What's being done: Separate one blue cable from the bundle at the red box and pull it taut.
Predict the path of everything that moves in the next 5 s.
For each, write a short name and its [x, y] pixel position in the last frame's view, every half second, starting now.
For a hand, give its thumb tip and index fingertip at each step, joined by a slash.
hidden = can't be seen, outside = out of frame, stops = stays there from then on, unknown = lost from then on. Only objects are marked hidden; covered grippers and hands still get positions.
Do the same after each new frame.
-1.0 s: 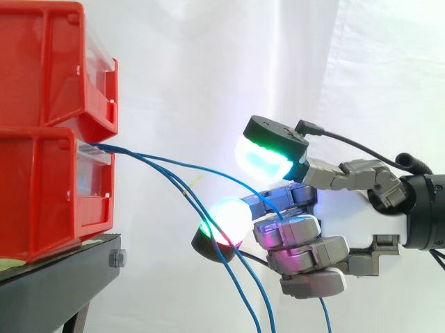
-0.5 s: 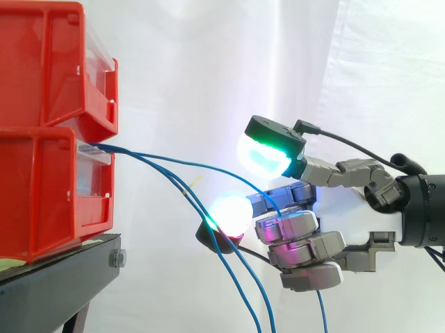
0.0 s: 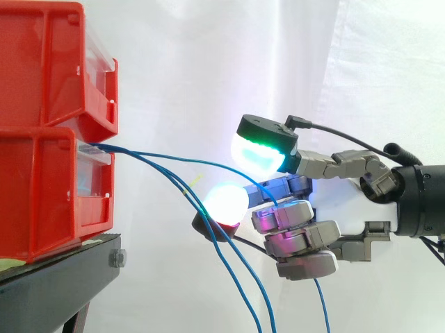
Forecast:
blue cable: [240, 173] [241, 173] [241, 173] [242, 178] [241, 173] [241, 179] [242, 189] [244, 184] [255, 177] [269, 169] [282, 162]
five-fingered robot hand: [243, 160]/[220, 194] [241, 153]/[219, 189] [238, 146]/[218, 185] [239, 173]/[218, 185] [236, 148]/[218, 185] [237, 168]/[220, 187] [240, 180]/[223, 194] [242, 176]/[225, 190] [256, 170]/[241, 184] [273, 164]/[262, 178] [291, 159]/[282, 173]

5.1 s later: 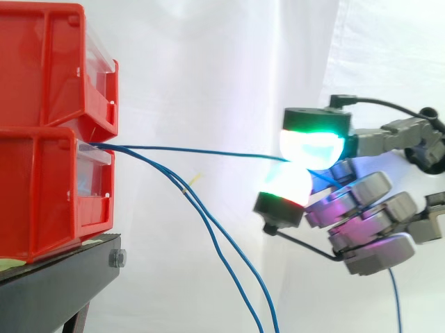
blue cable: [285, 160] [278, 162] [271, 163] [268, 147] [271, 156] stops
five-fingered robot hand: [294, 157]/[286, 171] [344, 166]/[337, 180] [394, 175]/[388, 188] [444, 160]/[438, 172] outside outside outside outside outside outside outside

